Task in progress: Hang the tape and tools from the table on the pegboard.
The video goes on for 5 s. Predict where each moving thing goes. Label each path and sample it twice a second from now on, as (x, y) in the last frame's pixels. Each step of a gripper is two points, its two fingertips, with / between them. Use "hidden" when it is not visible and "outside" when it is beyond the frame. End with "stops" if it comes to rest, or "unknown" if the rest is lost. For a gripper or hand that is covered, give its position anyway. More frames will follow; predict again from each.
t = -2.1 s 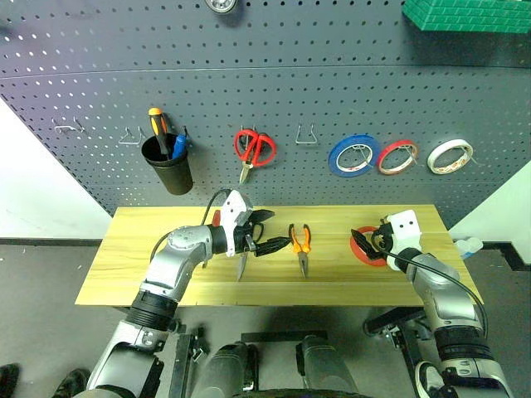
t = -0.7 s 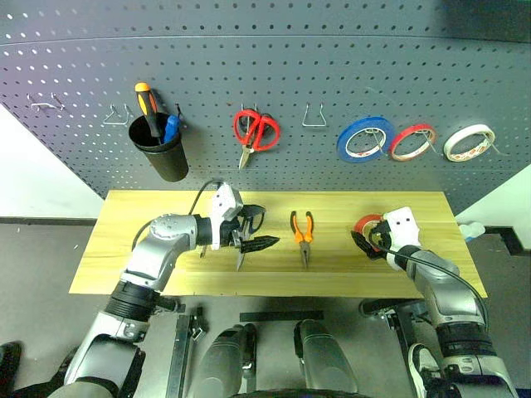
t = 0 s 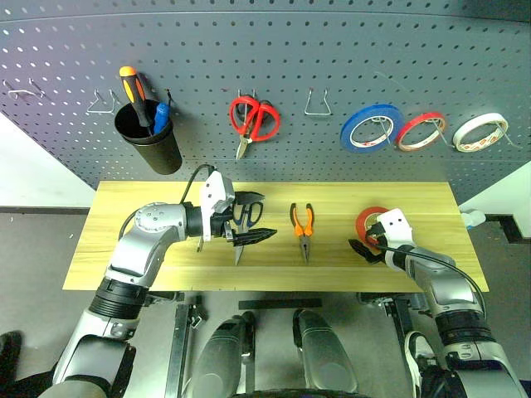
orange-red tape roll: (376, 226) (377, 225) (380, 226) (385, 231) (392, 235) (408, 222) (431, 203) (450, 175) (444, 155) (422, 145) (412, 141)
left gripper: (265, 197)/(277, 231) (265, 199)/(277, 234) (264, 201)/(277, 236) (264, 201)/(276, 237) (264, 200)/(276, 235) (270, 191)/(282, 226) (276, 182)/(288, 216) (281, 178)/(292, 212) (282, 177)/(293, 211) (278, 182)/(289, 216) (273, 185)/(284, 219)
right gripper: (348, 240)/(374, 226) (352, 243)/(374, 228) (357, 244)/(376, 230) (366, 243)/(379, 232) (374, 241)/(383, 235) (386, 223)/(397, 222) (406, 203)/(419, 203) (422, 177)/(437, 177) (416, 158)/(431, 157) (400, 157)/(416, 156) (387, 172)/(409, 170)

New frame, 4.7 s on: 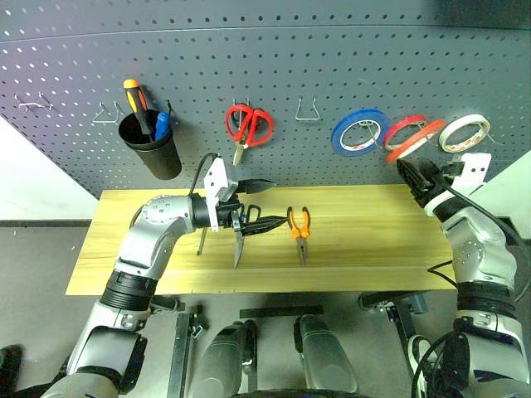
orange-red tape roll: (416, 141) (409, 140) (408, 140) (417, 138) (430, 133) (438, 129) (444, 124) (448, 120) (452, 117) (455, 114) (456, 114)
orange and black pliers: (300, 232) (298, 232) (297, 231) (299, 229) (302, 224) (303, 221) (303, 218) (303, 216) (303, 214) (305, 212) (306, 209)
blue-handled scissors: (243, 231) (242, 231) (241, 230) (241, 226) (242, 221) (243, 217) (242, 215) (242, 212) stops
left gripper: (276, 184)/(288, 219) (270, 186)/(282, 219) (256, 190)/(269, 222) (231, 199)/(247, 230) (214, 206)/(231, 239) (209, 207)/(227, 242) (209, 210)/(227, 245) (209, 214)/(227, 249) (208, 217)/(227, 253) stops
right gripper: (397, 159)/(414, 158) (381, 181)/(405, 178) (354, 196)/(383, 191) (318, 205)/(346, 200) (297, 221)/(319, 211) (287, 210)/(314, 204) (289, 222)/(314, 216) (290, 220)/(313, 214) (291, 218)/(311, 213) (295, 214)/(311, 211) (301, 211)/(311, 208)

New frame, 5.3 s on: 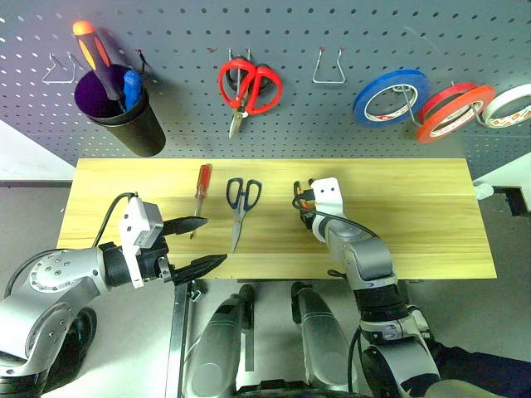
orange-red tape roll: (455, 114) (456, 114) (455, 112) (455, 114) (442, 121) (424, 135) (417, 140) stops
orange and black pliers: (305, 209) (314, 209) (324, 208) (338, 196) (354, 166) (356, 131) (346, 93) (334, 69) (328, 58) (325, 51) (321, 48)
blue-handled scissors: (241, 208) (241, 208) (239, 209) (240, 209) (239, 214) (241, 223) stops
left gripper: (208, 220)/(227, 255) (210, 214)/(228, 249) (212, 207)/(229, 241) (219, 195)/(236, 228) (227, 181)/(244, 214) (231, 166)/(249, 201) (231, 161)/(250, 195) (229, 163)/(249, 196) (226, 167)/(245, 201) (222, 172)/(240, 207) (215, 172)/(235, 206)
right gripper: (301, 211)/(310, 208) (307, 210)/(320, 208) (315, 208)/(332, 207) (326, 196)/(347, 196) (342, 167)/(365, 169) (343, 136)/(368, 136) (332, 102)/(357, 101) (319, 75)/(346, 75) (311, 61)/(342, 59) (306, 50)/(340, 47) (303, 48)/(336, 45)

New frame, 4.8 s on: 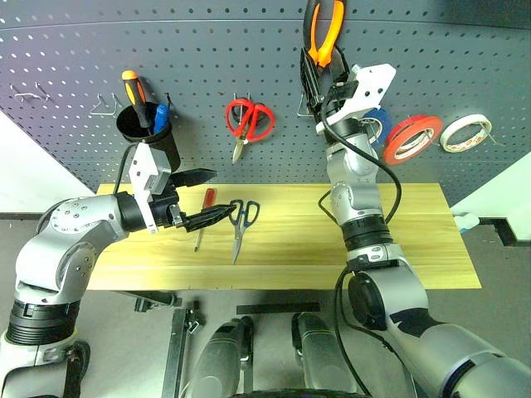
orange-red tape roll: (413, 140) (412, 139) (417, 138) (418, 136) (421, 138) (424, 138) (428, 138) (431, 137) (431, 137) (429, 135) (426, 134)
orange and black pliers: (321, 48) (322, 47) (315, 66) (314, 80) (317, 86) (319, 87) (321, 87) (326, 88) (327, 87) (323, 86) (321, 86)
left gripper: (218, 172)/(237, 206) (211, 172)/(231, 206) (202, 177)/(222, 211) (196, 165)/(219, 198) (189, 154)/(216, 186) (191, 155)/(217, 188) (194, 157)/(219, 189) (199, 157)/(223, 189) (212, 156)/(236, 186) (226, 168)/(248, 194) (231, 198)/(254, 217)
right gripper: (302, 47)/(335, 46) (304, 48)/(338, 44) (298, 69)/(329, 63) (298, 84)/(327, 79) (303, 86)/(333, 80) (310, 67)/(349, 59) (317, 47)/(366, 37) (334, 34)/(388, 25) (380, 53)/(419, 48) (376, 157)/(401, 138) (371, 211)/(382, 184)

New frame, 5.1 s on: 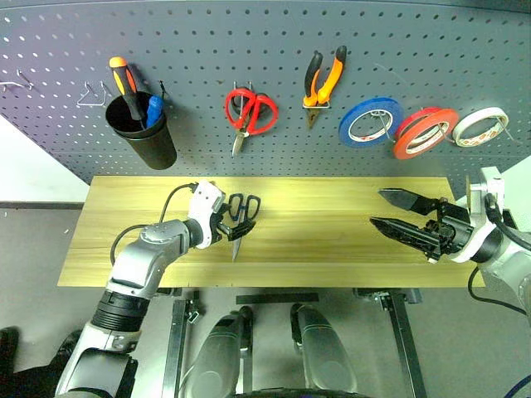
orange-red tape roll: (426, 134) (428, 132) (435, 127) (438, 122) (441, 121) (440, 122) (440, 121) (437, 120) (442, 122) stops
orange and black pliers: (321, 85) (323, 82) (327, 74) (328, 68) (331, 66) (331, 66) (330, 66) (329, 66) (333, 66) stops
blue-handled scissors: (241, 221) (241, 219) (241, 216) (241, 214) (242, 213) (242, 213) (242, 213) (244, 211) (247, 201) (256, 199) (261, 209)
left gripper: (231, 205)/(256, 222) (229, 216)/(252, 228) (229, 218)/(251, 227) (228, 217)/(250, 224) (228, 218)/(250, 224) (230, 218)/(249, 223) (235, 219)/(246, 221) (237, 219)/(244, 221) (239, 210)/(246, 213) (247, 207)/(254, 211) (254, 214)/(260, 219)
right gripper: (370, 219)/(378, 191) (367, 234)/(372, 192) (363, 236)/(367, 194) (360, 236)/(366, 195) (360, 236)/(366, 195) (360, 239)/(366, 196) (363, 240)/(368, 195) (363, 233)/(370, 189) (365, 229)/(373, 186) (374, 227)/(381, 186) (382, 227)/(388, 187)

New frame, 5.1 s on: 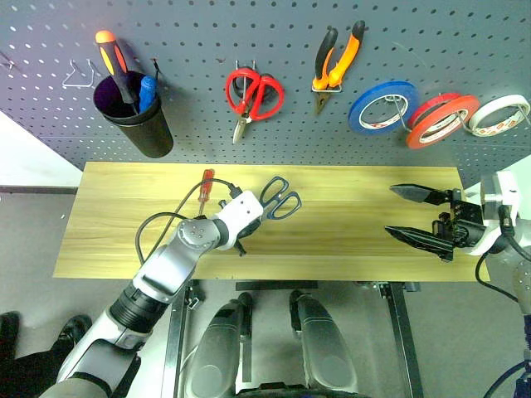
blue-handled scissors: (262, 211) (259, 196) (257, 179) (253, 160) (250, 148) (247, 146) (235, 134) (236, 120) (257, 111) stops
left gripper: (255, 216)/(261, 221) (251, 200)/(257, 206) (248, 181)/(254, 188) (243, 161)/(249, 170) (239, 148)/(246, 158) (232, 146)/(242, 157) (222, 137)/(229, 148) (218, 129)/(231, 142) (209, 134)/(243, 162) (194, 181)/(226, 199) (177, 181)/(209, 184)
right gripper: (384, 227)/(389, 187) (400, 240)/(402, 195) (414, 243)/(414, 196) (430, 237)/(427, 191) (438, 233)/(435, 187) (436, 231)/(435, 186) (428, 228)/(425, 185) (425, 228)/(423, 186) (420, 232)/(417, 189) (402, 241)/(397, 191) (395, 248)/(387, 197)

